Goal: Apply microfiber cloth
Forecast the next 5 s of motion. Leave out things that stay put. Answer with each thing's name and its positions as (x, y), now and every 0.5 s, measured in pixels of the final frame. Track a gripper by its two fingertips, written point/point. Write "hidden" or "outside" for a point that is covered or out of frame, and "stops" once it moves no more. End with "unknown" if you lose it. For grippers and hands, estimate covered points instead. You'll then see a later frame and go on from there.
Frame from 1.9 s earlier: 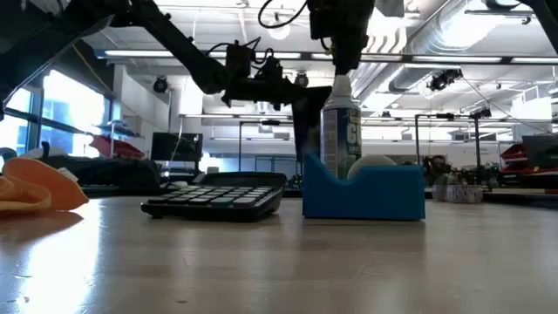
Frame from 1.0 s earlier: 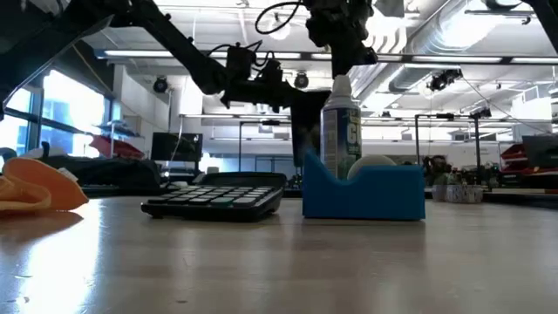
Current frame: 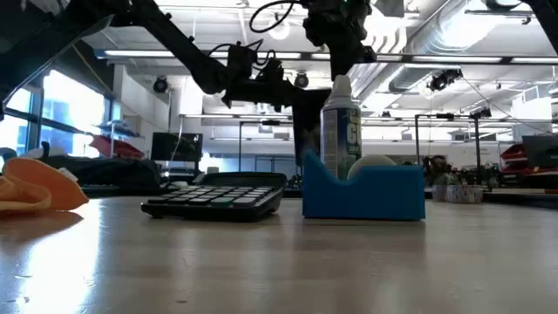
dark teal phone: (314, 127) (314, 127) (314, 127) (310, 117) (306, 101) (298, 90) (290, 79) (282, 68) stops
left gripper: (310, 99)/(309, 100) (310, 99)/(309, 100) (310, 99)/(309, 100) (306, 89)/(304, 91) (299, 73)/(297, 76) (288, 63)/(286, 66) (277, 53)/(275, 56) (266, 44)/(264, 46) stops
right gripper: (333, 80)/(340, 79) (333, 82)/(340, 80) (333, 83)/(340, 81) (336, 77)/(342, 76) (342, 66)/(347, 66) (342, 76)/(348, 79) (342, 85)/(348, 92) (342, 95)/(349, 105) (342, 87)/(347, 100) (342, 79)/(346, 94) (346, 89)/(351, 102)

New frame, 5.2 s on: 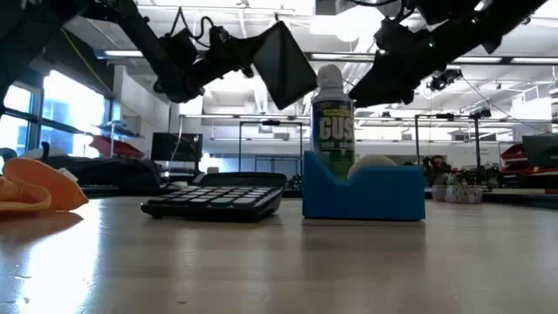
dark teal phone: (284, 65) (288, 60) (289, 43) (275, 43) (284, 54) (295, 54) (312, 48) (321, 44) (321, 38) (318, 24) (328, 29)
left gripper: (269, 41)/(267, 44) (272, 36)/(270, 38) (272, 17)/(270, 21) (258, 8)/(256, 10) (269, 23)/(266, 25) (281, 29)/(278, 32) (306, 32)/(305, 35) (323, 33)/(323, 37) (326, 31)/(326, 35) (321, 26)/(321, 39) (284, 17)/(286, 28)
right gripper: (348, 95)/(354, 106) (347, 94)/(353, 106) (349, 95)/(357, 104) (367, 60)/(370, 78) (364, 73)/(373, 91) (362, 20)/(369, 42) (353, 20)/(358, 42) (340, 24)/(343, 42) (328, 30)/(330, 37) (325, 30)/(326, 34) (345, 41)/(345, 45)

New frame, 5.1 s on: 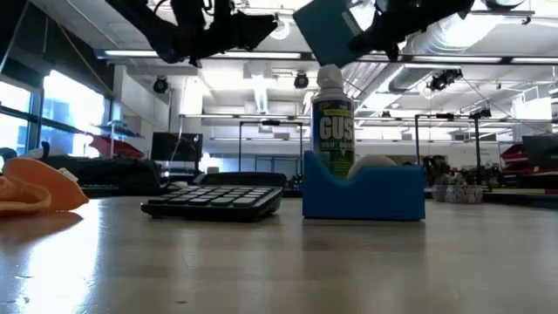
dark teal phone: (330, 31) (322, 29) (318, 23) (314, 21) (312, 20) (313, 23) (297, 31) (273, 44) (272, 52) stops
left gripper: (275, 16)/(278, 25) (274, 7)/(280, 21) (277, 0)/(284, 14) (280, 0)/(286, 8) (283, 0)/(288, 4) (287, 0)/(289, 4) (280, 3)/(282, 6) (263, 13)/(264, 16) (263, 20)/(265, 22) stops
right gripper: (350, 44)/(350, 48) (344, 43)/(346, 47) (340, 37)/(342, 41) (333, 34)/(335, 38) (329, 33)/(330, 37) (329, 33)/(330, 37) (340, 35)/(344, 46) (371, 32)/(375, 52) (373, 60)/(382, 77) (353, 86)/(365, 90) (346, 86)/(358, 91)

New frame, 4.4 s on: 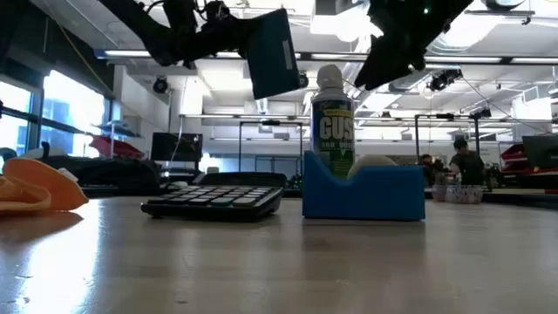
right gripper: (355, 85)/(366, 90) (347, 86)/(359, 91) (339, 87)/(352, 92) (333, 87)/(346, 93) (331, 84)/(342, 91) (331, 76)/(343, 83) (332, 74)/(346, 81) (332, 74)/(346, 81) (332, 74)/(345, 82) (332, 74)/(344, 82) (335, 78)/(347, 86)

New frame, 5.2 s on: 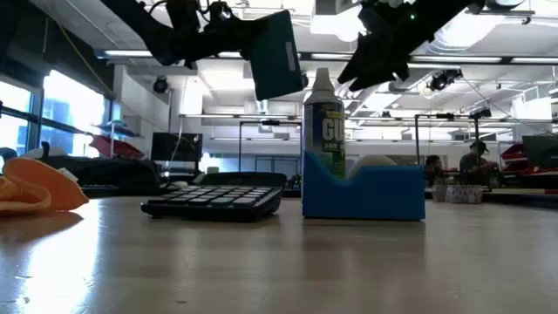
dark teal phone: (274, 55) (274, 55) (274, 55) (274, 55) (274, 56) (278, 64) (288, 81) (302, 102) (302, 108) (302, 113) (302, 116)
left gripper: (266, 23)/(268, 25) (266, 23)/(268, 25) (266, 23)/(268, 25) (266, 23)/(268, 25) (266, 24)/(268, 26) (270, 33)/(272, 35) (281, 51)/(282, 53) (296, 73)/(297, 76) (297, 78)/(299, 81) (299, 83)/(301, 86) (300, 86)/(302, 89)
right gripper: (338, 82)/(350, 90) (352, 90)/(364, 98) (336, 93)/(347, 99) (334, 91)/(345, 98) (329, 78)/(340, 86) (324, 59)/(335, 68) (314, 34)/(323, 47) (318, 62)/(324, 68) (317, 62)/(323, 67) stops

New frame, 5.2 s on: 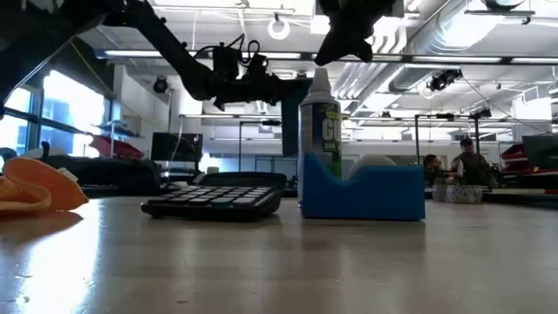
dark teal phone: (302, 116) (302, 118) (305, 119) (306, 120) (300, 121) (299, 116) (304, 107) stops
left gripper: (300, 86)/(302, 89) (300, 88)/(302, 91) (305, 90)/(307, 92) (305, 90)/(307, 92) (299, 92)/(301, 95) (297, 87)/(299, 90) (301, 77)/(303, 80) stops
right gripper: (315, 62)/(320, 65) (316, 68)/(323, 71) (316, 69)/(324, 72) (314, 70)/(322, 72) (314, 71)/(322, 72) (317, 74)/(325, 74) (320, 75)/(327, 75) (320, 75)/(327, 76) (322, 75)/(328, 76) stops

